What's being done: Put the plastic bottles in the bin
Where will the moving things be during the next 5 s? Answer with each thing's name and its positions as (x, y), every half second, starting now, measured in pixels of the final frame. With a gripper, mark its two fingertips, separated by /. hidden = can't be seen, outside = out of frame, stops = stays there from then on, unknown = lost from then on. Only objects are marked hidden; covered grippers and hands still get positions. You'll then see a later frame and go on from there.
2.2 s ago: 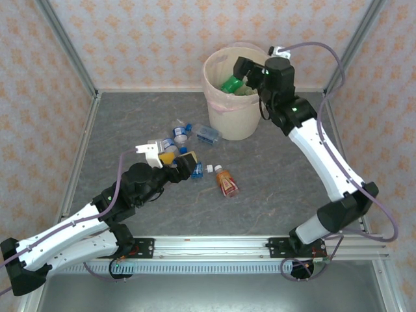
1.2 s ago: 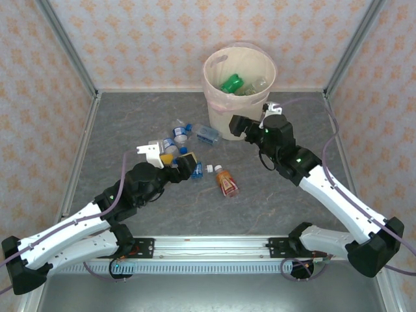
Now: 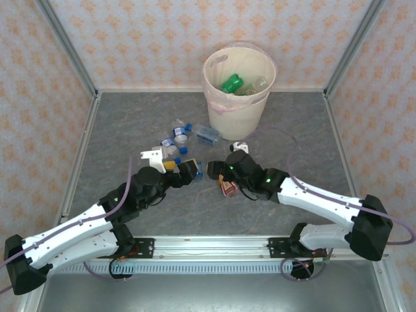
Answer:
orange tea bottle with red label: (226, 181) (226, 182) (225, 182) (223, 183) (223, 183) (228, 167) (242, 116) (253, 70) (251, 67) (244, 78) (240, 85)
robot's left gripper: (174, 162)/(194, 160) (171, 162)/(190, 160) (167, 162)/(186, 160) (170, 162)/(190, 160) (168, 161)/(187, 159) (168, 161)/(187, 159) (171, 162)/(190, 160) (173, 162)/(193, 161) (174, 162)/(194, 161) (172, 161)/(193, 159) (163, 161)/(182, 154)
robot's right gripper: (212, 165)/(235, 165) (210, 173)/(231, 172) (210, 179)/(231, 178) (213, 182)/(234, 180) (215, 184)/(232, 183) (224, 182)/(236, 182) (236, 122)/(249, 125) (247, 69)/(261, 74) (238, 61)/(263, 70) (244, 83)/(269, 90) (240, 133)/(262, 137)

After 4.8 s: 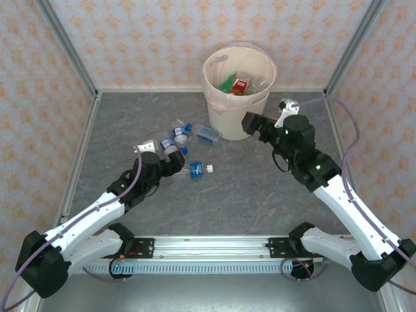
blue-label bottle with white cap: (194, 170) (194, 170) (195, 168) (192, 167) (194, 166) (197, 165) (202, 142) (219, 81) hidden hidden (222, 88)
robot's left gripper: (159, 161)/(179, 154) (170, 162)/(189, 156) (176, 172)/(193, 166) (180, 178)/(198, 173) (184, 177)/(201, 173) (191, 177)/(203, 175) (196, 161)/(207, 159) (212, 97)/(225, 95) (226, 73)/(239, 71) (221, 72)/(245, 68) (184, 91)/(209, 86)
robot's right gripper: (247, 114)/(270, 119) (235, 147)/(255, 150) (229, 153)/(248, 157) (229, 155)/(248, 159) (233, 157)/(251, 161) (236, 156)/(255, 161) (245, 155)/(263, 160) (252, 154)/(269, 158) stops

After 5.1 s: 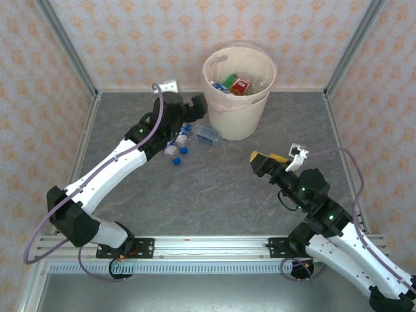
blue-capped bottle with blue-white label: (168, 146) (168, 146) (168, 146) (169, 143) (171, 126) (173, 110) (183, 92) (219, 71) (237, 69) hidden hidden
robot's left gripper: (175, 103)/(199, 97) (150, 143)/(169, 135) (156, 150)/(171, 143) (160, 152)/(174, 146) (162, 151)/(171, 147) (158, 133)/(167, 128) (180, 92)/(191, 89) (217, 73)/(229, 72) (225, 74)/(246, 72) (206, 70)/(231, 67) (170, 118)/(193, 112)
robot's right gripper: (253, 152)/(269, 155) (246, 154)/(263, 156) (239, 157)/(255, 158) (237, 157)/(254, 159) (237, 157)/(253, 159) (240, 155)/(255, 156) (244, 154)/(257, 153) (267, 146)/(280, 147) (272, 144)/(286, 148) (268, 145)/(282, 148) (258, 146)/(272, 148)

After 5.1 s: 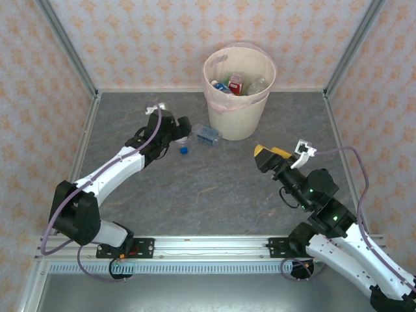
blue-capped bottle with blue-white label: (180, 135) (180, 135) (180, 135) (179, 136) (177, 123) (192, 102) (211, 80) (229, 63) (243, 81) stops
robot's left gripper: (164, 128)/(185, 121) (167, 140)/(185, 134) (172, 134)/(188, 129) (173, 139)/(185, 136) (172, 127)/(183, 123) (189, 99)/(201, 96) (206, 67)/(219, 64) (221, 63)/(237, 59) (209, 62)/(233, 56) (188, 79)/(213, 74) (157, 113)/(181, 106)
robot's right gripper: (257, 146)/(271, 149) (256, 147)/(270, 149) (256, 147)/(270, 149) (256, 147)/(270, 149) (254, 147)/(268, 149) (245, 129)/(263, 130) (249, 108)/(272, 110) (251, 106)/(277, 109) (252, 109)/(278, 112) (246, 111)/(271, 112) (232, 116)/(257, 116)

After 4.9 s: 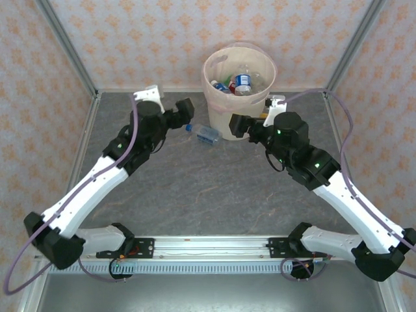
pale blue bottle with blue cap: (205, 134) (205, 134) hidden hidden hidden hidden hidden (194, 144) (195, 144) (196, 144) (193, 138)
robot's left gripper: (163, 106)/(187, 100) (134, 141)/(158, 133) (126, 154)/(148, 145) (121, 160)/(143, 153) (122, 162)/(143, 154) (124, 162)/(146, 154) stops
robot's right gripper: (234, 115)/(260, 115) (208, 127)/(232, 124) (190, 132)/(215, 125) (186, 138)/(206, 129) (193, 138)/(211, 129) (196, 140)/(212, 132) (184, 151)/(202, 142) (189, 148)/(206, 139) (192, 147)/(207, 138) (190, 151)/(204, 143) (192, 150)/(202, 145)

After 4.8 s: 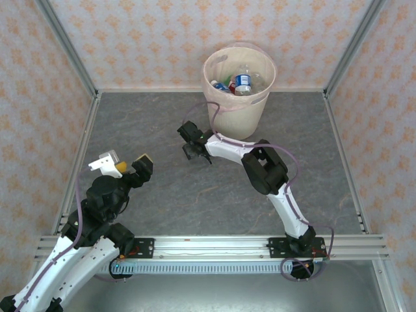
pale blue bottle with blue cap: (196, 144) (190, 129) (184, 115) (206, 93) (228, 71) (234, 60) (228, 70) (226, 77) stops
robot's left gripper: (125, 163)/(146, 155) (125, 163)/(146, 155) (125, 158)/(146, 151) (124, 152)/(145, 146) (133, 150)/(153, 146) (136, 150)/(155, 146) (135, 150)/(154, 146) (135, 150)/(154, 147) (138, 150)/(158, 147) (148, 154)/(170, 148) (139, 150)/(161, 140)
robot's right gripper: (191, 151)/(203, 145) (194, 150)/(204, 145) (183, 128)/(196, 124) (180, 111)/(193, 107) (213, 80)/(227, 80) (228, 68)/(241, 71) (217, 72)/(241, 77) (218, 71)/(242, 76) (234, 81)/(259, 87) (271, 122)/(296, 130) (283, 143)/(307, 153)

